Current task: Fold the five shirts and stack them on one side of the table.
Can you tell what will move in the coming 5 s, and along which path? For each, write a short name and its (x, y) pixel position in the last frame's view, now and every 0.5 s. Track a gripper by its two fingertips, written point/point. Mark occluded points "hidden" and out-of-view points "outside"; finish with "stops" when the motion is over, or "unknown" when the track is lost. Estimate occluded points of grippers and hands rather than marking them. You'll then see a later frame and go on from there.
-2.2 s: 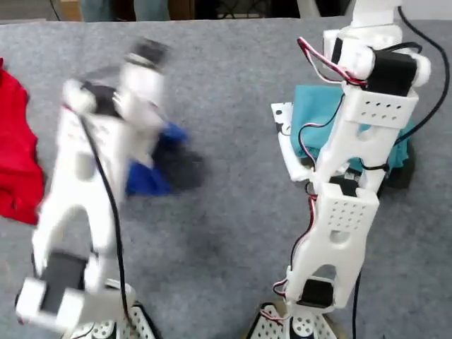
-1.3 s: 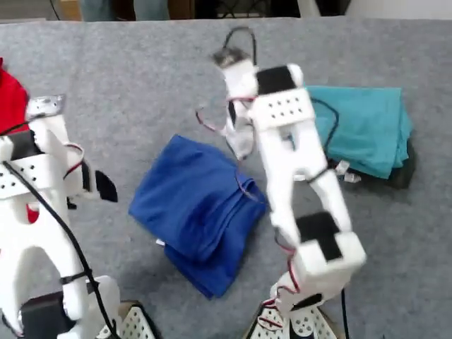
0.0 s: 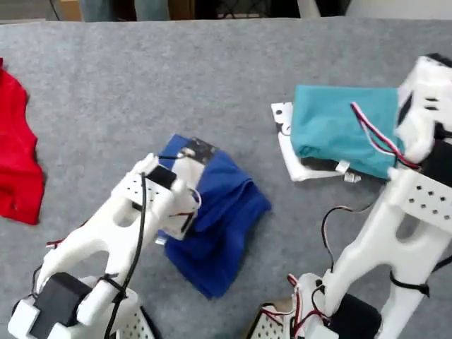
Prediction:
blue t-shirt: (202, 214) (161, 213) (120, 212) (79, 210) (81, 210) (114, 169) (152, 95) (179, 192) (185, 221) (176, 226) (175, 232)
left gripper: (182, 232)/(174, 227) (122, 211)/(116, 210) (63, 190)/(58, 192) (3, 169)/(0, 174) (4, 169)/(0, 173) (23, 152)/(17, 154) (51, 100)/(44, 100) (95, 175)/(89, 177) (101, 210)/(94, 212) (76, 223)/(71, 226) (76, 223)/(71, 226)
right gripper: (406, 117)/(421, 119) (321, 141)/(336, 138) (235, 165)/(251, 158) (150, 189)/(167, 178) (136, 196)/(143, 192) (154, 131)/(161, 127) (225, 59)/(233, 57) (223, 182)/(231, 179) (242, 247)/(254, 241) (230, 233)/(249, 223) (210, 238)/(227, 230)

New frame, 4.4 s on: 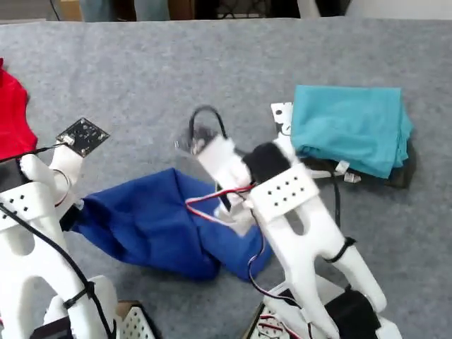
blue t-shirt: (177, 225) (175, 231) (174, 238) (174, 241) (176, 241) (176, 240) (177, 240) (179, 235) (172, 181) (151, 129) (144, 136)
left gripper: (76, 223)/(71, 226) (76, 223)/(71, 226) (76, 223)/(71, 226) (76, 223)/(71, 226) (76, 223)/(71, 226) (76, 223)/(71, 226) (76, 223)/(71, 225) (76, 222)/(71, 225) (73, 160)/(67, 163) (36, 80)/(27, 78) (22, 101)/(14, 101)
right gripper: (234, 232)/(253, 222) (214, 237)/(232, 229) (194, 243)/(210, 235) (191, 239)/(206, 231) (197, 225)/(211, 218) (202, 209)/(214, 205) (203, 204)/(211, 202) (219, 199)/(226, 196) (221, 151)/(229, 149) (243, 37)/(260, 35) (288, 14)/(322, 12)

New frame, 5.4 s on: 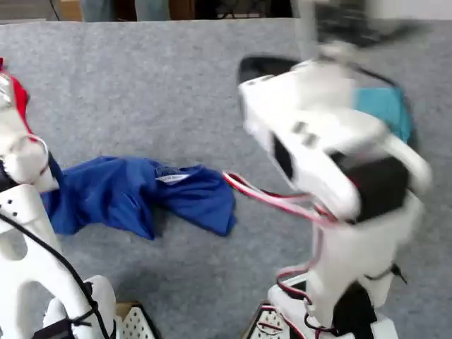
blue t-shirt: (129, 196) (125, 198) (121, 199) (139, 193) (156, 184) (158, 183) stops
left gripper: (55, 180)/(48, 185) (72, 214)/(52, 225) (50, 233)/(27, 253) (15, 240)/(3, 259) (18, 240)/(1, 251) (25, 236)/(5, 247) (29, 232)/(8, 244) (30, 233)/(10, 244) (35, 237)/(14, 247) stops
right gripper: (242, 71)/(254, 62) (206, 155)/(221, 146) (184, 205)/(197, 196) (204, 174)/(214, 169) (229, 132)/(238, 129) (218, 149)/(231, 145) (206, 173)/(222, 167) (199, 190)/(214, 184) (197, 190)/(209, 184) (191, 182)/(202, 177) (190, 176)/(199, 172)

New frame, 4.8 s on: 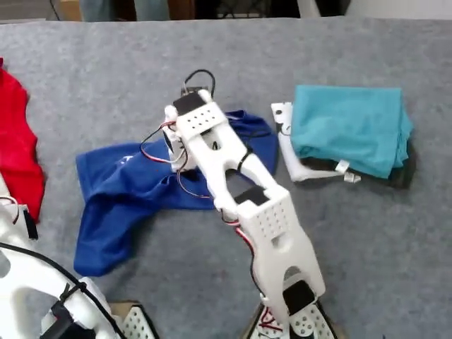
blue t-shirt: (160, 181) (160, 180) (160, 179) (160, 178) (157, 179) (158, 182) (166, 182) (169, 170) (175, 159) (180, 155) (181, 154)
left gripper: (36, 238)/(16, 248) (36, 238)/(16, 248) (36, 238)/(16, 248) (36, 238)/(16, 248) (41, 236)/(21, 246) (68, 241)/(49, 246) (105, 261)/(89, 255) (128, 274)/(121, 254) (160, 254)/(150, 236) (184, 253)/(171, 235) (194, 250)/(177, 235)
right gripper: (188, 177)/(198, 172) (194, 176)/(202, 172) (201, 174)/(208, 171) (207, 165)/(215, 161) (211, 140)/(220, 137) (220, 121)/(229, 117) (234, 114)/(243, 111) (236, 81)/(245, 79) (239, 58)/(248, 57) (247, 53)/(256, 52) (249, 53)/(258, 52)

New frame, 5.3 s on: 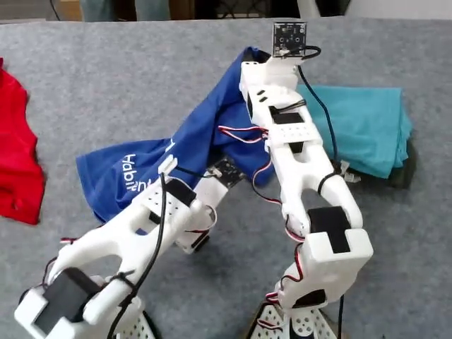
blue t-shirt: (181, 154) (181, 154) (181, 154) (181, 154) (181, 154) (182, 150) (189, 128) (183, 115) (186, 140) (206, 151) (193, 164)
left gripper: (198, 247)/(178, 234) (201, 238)/(180, 228) (204, 234)/(182, 225) (208, 239)/(185, 229) (202, 242)/(183, 233) (179, 224)/(174, 221) (137, 164)/(130, 165) (33, 120)/(26, 119) (1, 151)/(0, 155) (3, 187)/(1, 191) (10, 177)/(4, 180)
right gripper: (249, 53)/(258, 52) (249, 53)/(258, 52) (249, 53)/(258, 52) (249, 53)/(258, 52) (249, 53)/(258, 52) (250, 49)/(258, 49) (252, 31)/(262, 30) (302, 1)/(321, 0) (376, 0)/(404, 0) (400, 0)/(426, 0) (343, 0)/(367, 0)

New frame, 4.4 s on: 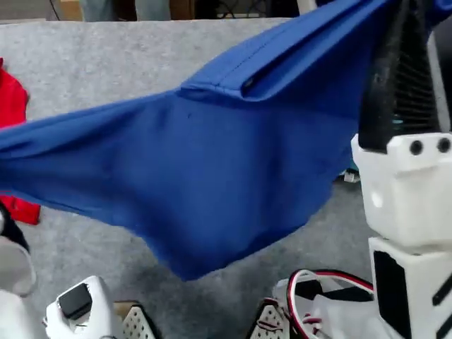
blue t-shirt: (208, 148) (195, 161) (183, 174) (171, 150) (162, 121) (171, 146) (176, 165) (175, 172) (175, 176) (176, 181) (177, 182)
left gripper: (1, 189)/(0, 194) (8, 179)/(3, 183) (16, 169)/(6, 172) (28, 105)/(20, 107) (40, 45)/(32, 45) (78, 135)/(71, 138) (87, 201)/(80, 204) (74, 210)/(66, 212) (76, 201)/(62, 206) (69, 173)/(54, 176) (77, 159)/(61, 162)
right gripper: (411, 0)/(438, 0) (354, 0)/(379, 0) (297, 0)/(319, 0) (255, 0)/(271, 0) (220, 0)/(230, 0) (233, 63)/(242, 60) (249, 146)/(257, 144) (267, 216)/(276, 213) (264, 227)/(276, 222) (250, 194)/(266, 188) (234, 155)/(251, 150)

